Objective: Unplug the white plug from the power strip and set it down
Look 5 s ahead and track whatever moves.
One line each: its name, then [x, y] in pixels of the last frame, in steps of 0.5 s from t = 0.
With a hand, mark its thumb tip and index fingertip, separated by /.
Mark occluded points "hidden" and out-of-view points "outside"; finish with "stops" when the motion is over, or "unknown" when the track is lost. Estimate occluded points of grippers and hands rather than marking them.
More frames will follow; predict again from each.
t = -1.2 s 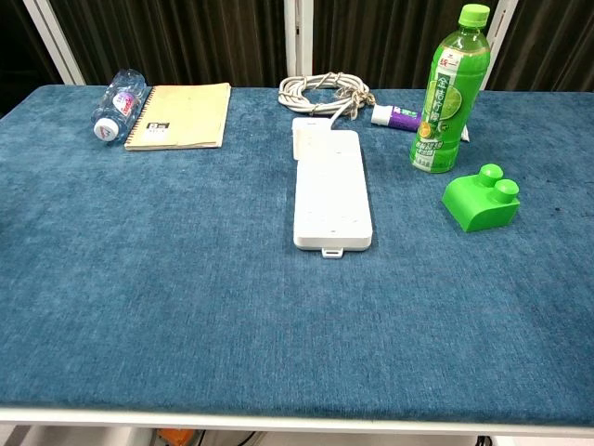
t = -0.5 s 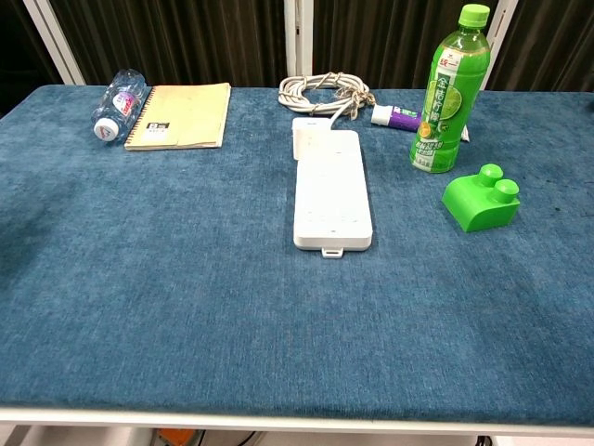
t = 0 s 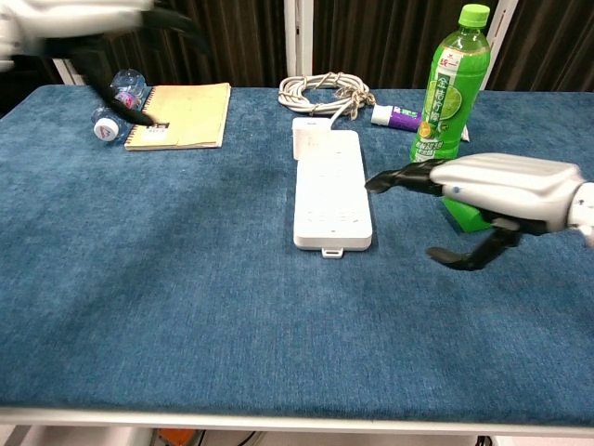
white plug: [311, 138] [311, 138] [311, 138] [311, 138] [310, 138] [306, 138] [303, 137] [302, 134] [301, 123] [278, 108] [204, 140]
left robot hand: [153, 123]/[206, 52] [268, 149]/[311, 102] [303, 158]/[333, 128] [314, 154]/[332, 139] [318, 152]/[330, 143] [316, 150]/[327, 142] [314, 147]/[325, 140] [313, 141]/[323, 133] [312, 128]/[322, 119] [287, 114]/[297, 103] [210, 143]/[241, 104]
right robot hand: [428, 252]/[366, 186] [389, 257]/[332, 195] [382, 261]/[327, 199] [381, 263]/[327, 200] [380, 262]/[327, 200] [379, 262]/[326, 200] [379, 263]/[326, 201] [378, 262]/[325, 200] [377, 262]/[324, 199] [380, 255]/[324, 190] [403, 224]/[343, 140]

